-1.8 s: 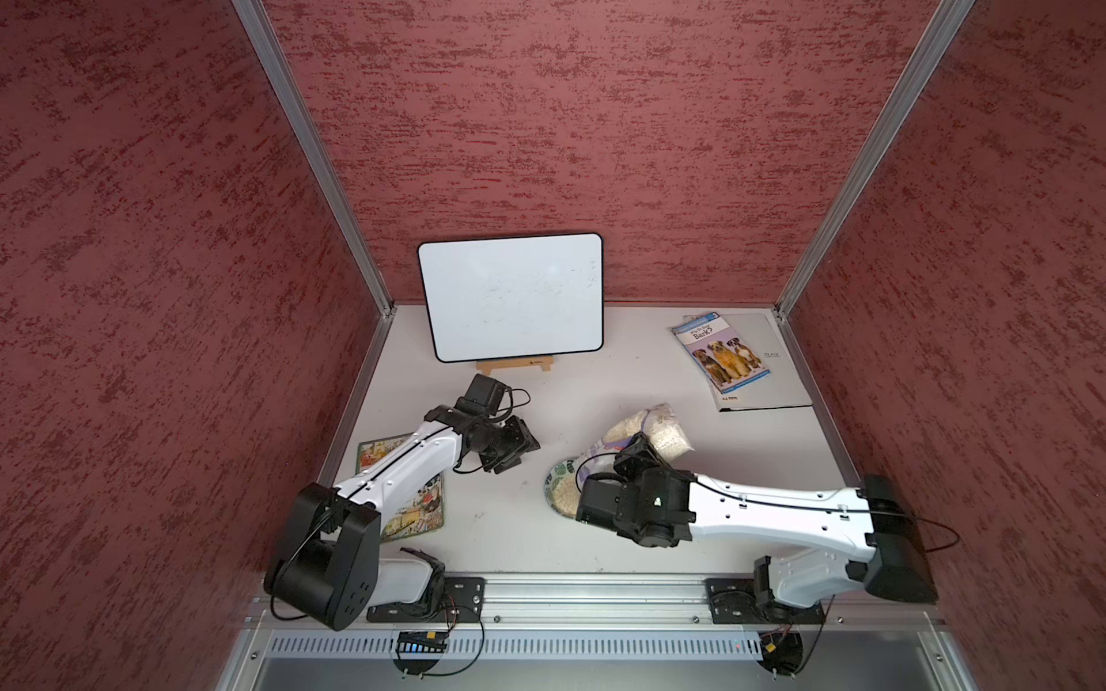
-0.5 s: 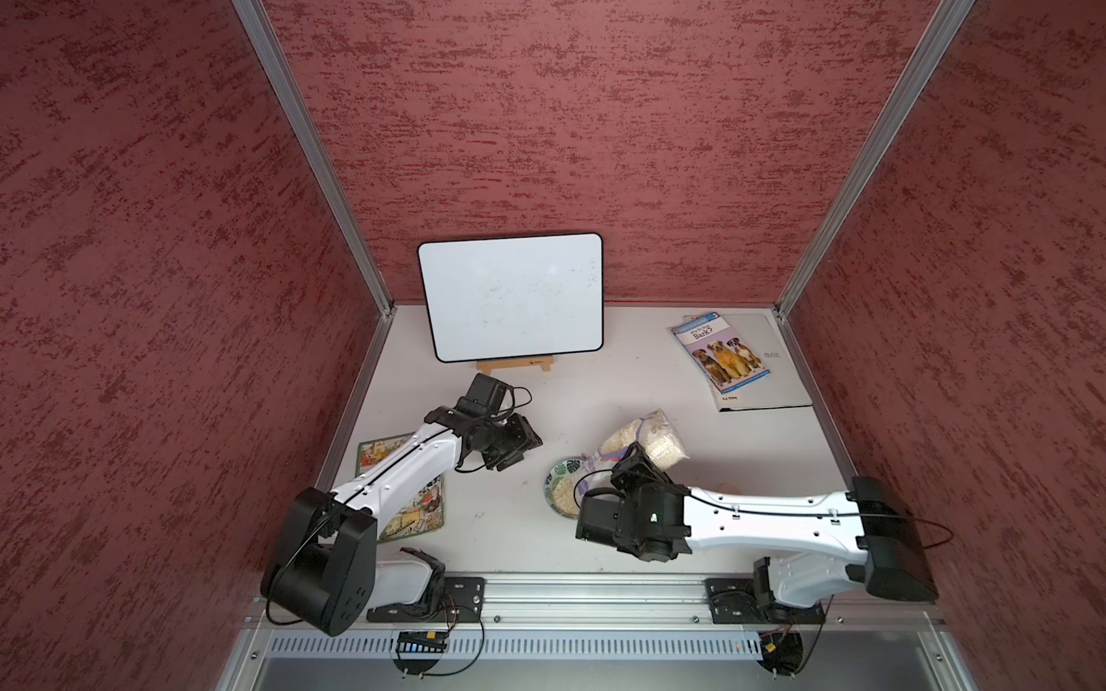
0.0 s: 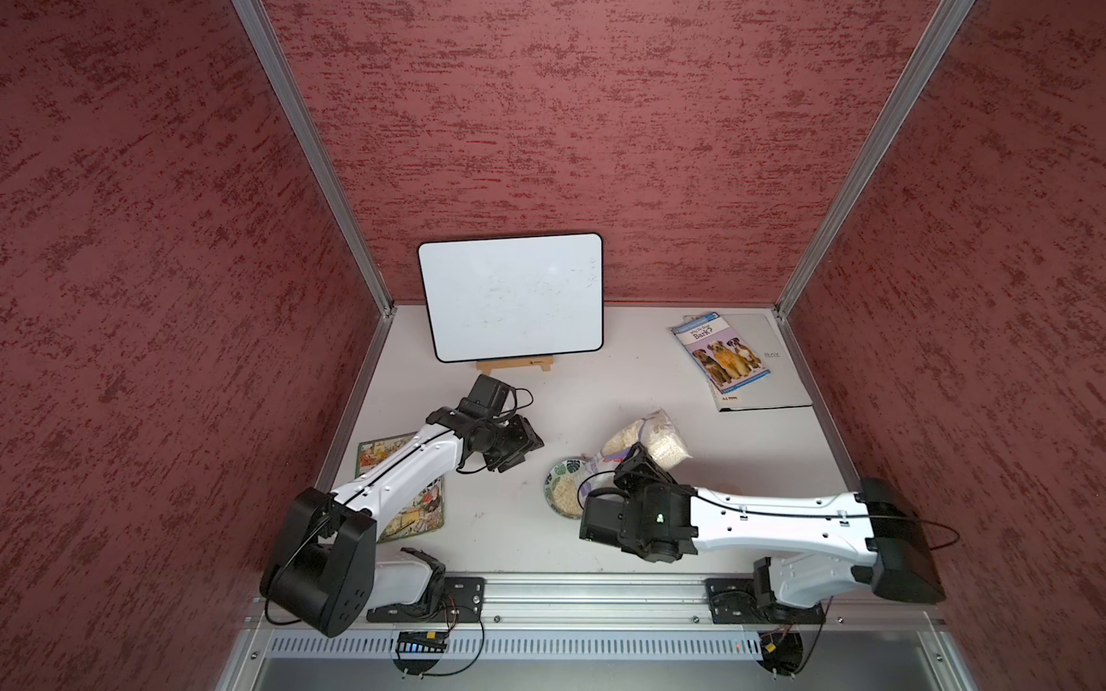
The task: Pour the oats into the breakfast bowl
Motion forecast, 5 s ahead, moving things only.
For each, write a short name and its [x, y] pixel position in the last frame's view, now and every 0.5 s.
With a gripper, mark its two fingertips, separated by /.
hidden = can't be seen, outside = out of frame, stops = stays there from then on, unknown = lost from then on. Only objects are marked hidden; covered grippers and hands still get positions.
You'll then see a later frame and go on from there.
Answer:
plastic bag of oats: [638, 444] [639, 444] [633, 447] [636, 450] [643, 457] [649, 465] [647, 473] [638, 464] [635, 435] [632, 407] [632, 399]
robot's left gripper: [525, 458]/[543, 445] [526, 459]/[544, 446] [526, 458]/[544, 445] [528, 458]/[546, 445] [528, 454]/[546, 441] [528, 453]/[547, 440] [529, 450]/[547, 437] [525, 441]/[543, 427] [528, 431]/[545, 417] stops
robot's right gripper: [654, 462]/[637, 445] [655, 461]/[638, 444] [649, 464]/[632, 447] [650, 465]/[633, 447] [658, 470]/[645, 450] [663, 478]/[655, 455] [667, 492]/[663, 467] [659, 500]/[665, 473] [650, 473]/[671, 457] [641, 437]/[663, 432] [618, 422]/[639, 418]

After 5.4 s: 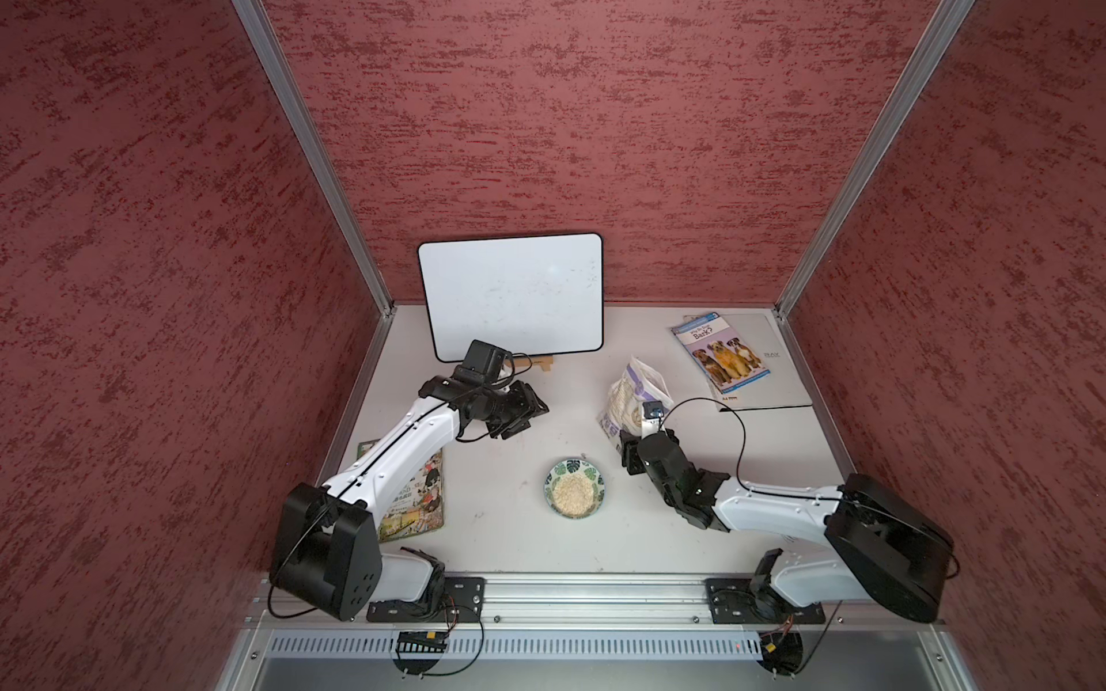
robot's left gripper: [530, 424]/[548, 410] [528, 427]/[546, 413] [528, 428]/[546, 414] [529, 427]/[546, 414] [530, 428]/[548, 414] [531, 424]/[549, 411] [533, 424]/[551, 411] [537, 420]/[555, 407] [547, 416]/[565, 404] [557, 414]/[576, 402] [560, 415]/[579, 403]
robot's right gripper: [622, 432]/[649, 428] [627, 436]/[668, 428] [641, 421]/[674, 411] [648, 427]/[664, 419] [644, 418]/[661, 409] [639, 395]/[640, 395] [632, 398]/[633, 397] [635, 395]/[655, 384] [637, 412]/[660, 402] [633, 413]/[647, 407] [640, 409]/[643, 407]

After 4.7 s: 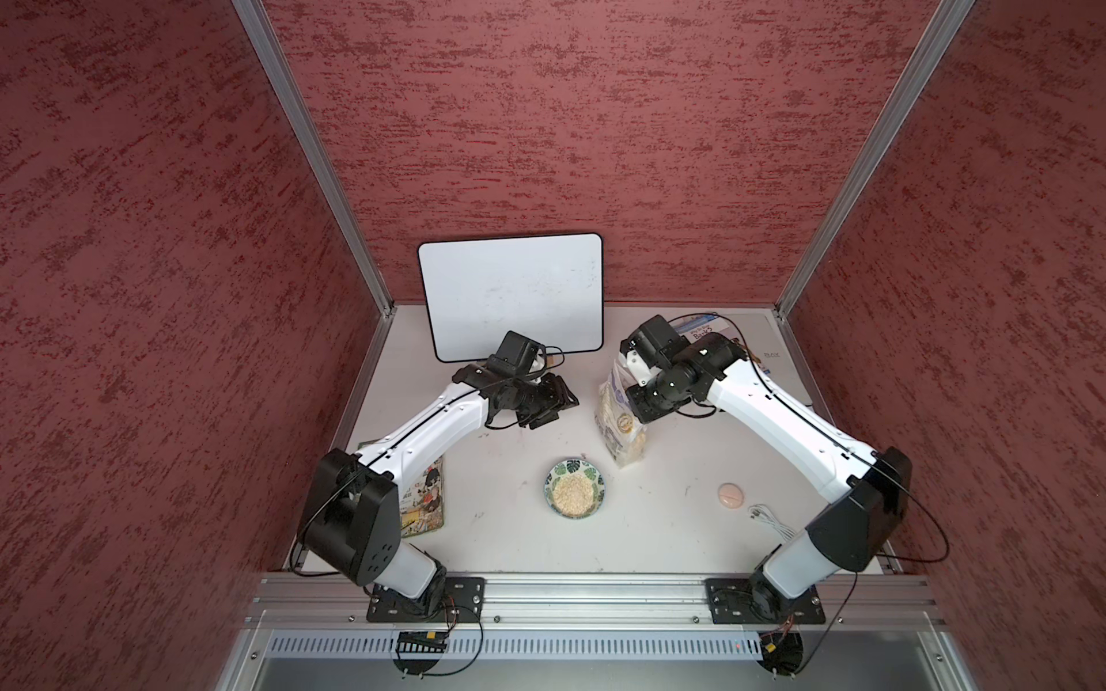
robot's right gripper: [637, 411]/[646, 407] [642, 408]/[643, 408] [639, 407]/[654, 401] [634, 403]/[643, 400] [638, 398]/[639, 398] [629, 393]/[637, 391] [627, 391]/[635, 388] [623, 380]/[627, 378] [620, 380]/[630, 377] [617, 373]/[620, 373] [612, 372]/[624, 368]

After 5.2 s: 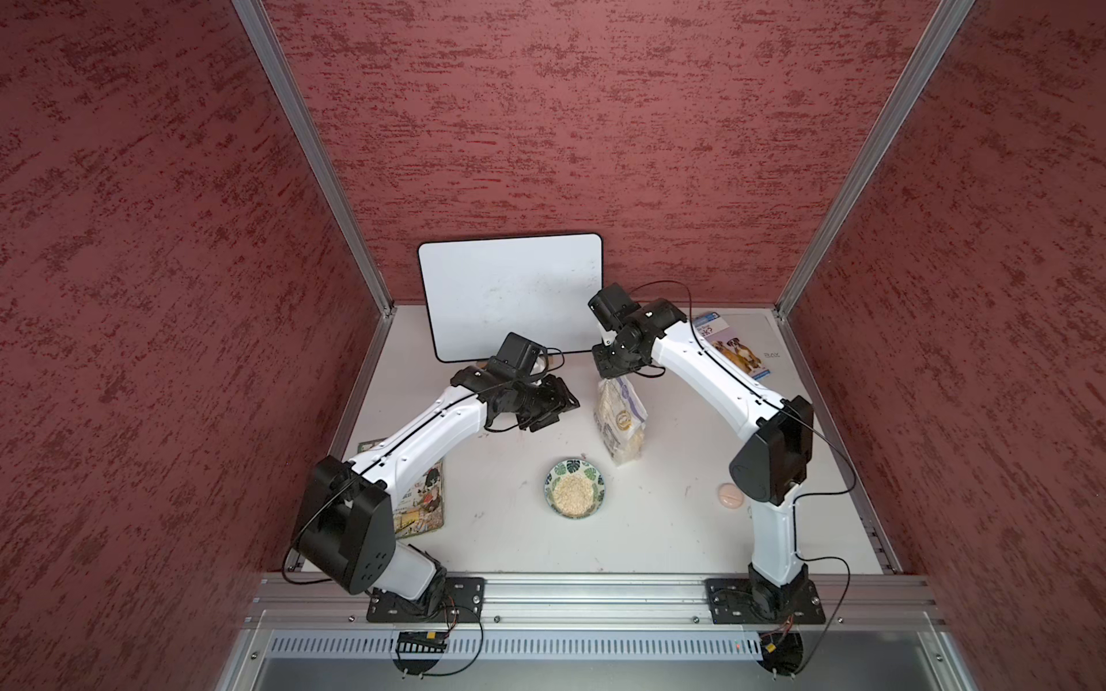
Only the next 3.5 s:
robot's left gripper: [560, 418]/[579, 405] [560, 418]/[580, 406] [561, 419]/[581, 406] [561, 419]/[581, 406] [552, 404]/[590, 391] [464, 381]/[512, 376] [415, 399]/[458, 386] [429, 391]/[469, 384]
robot's right gripper: [611, 366]/[619, 364] [614, 364]/[615, 364] [624, 376]/[634, 373] [628, 383]/[628, 383] [619, 381]/[663, 375] [683, 384]/[732, 387] [719, 373]/[763, 379] [714, 385]/[754, 391]

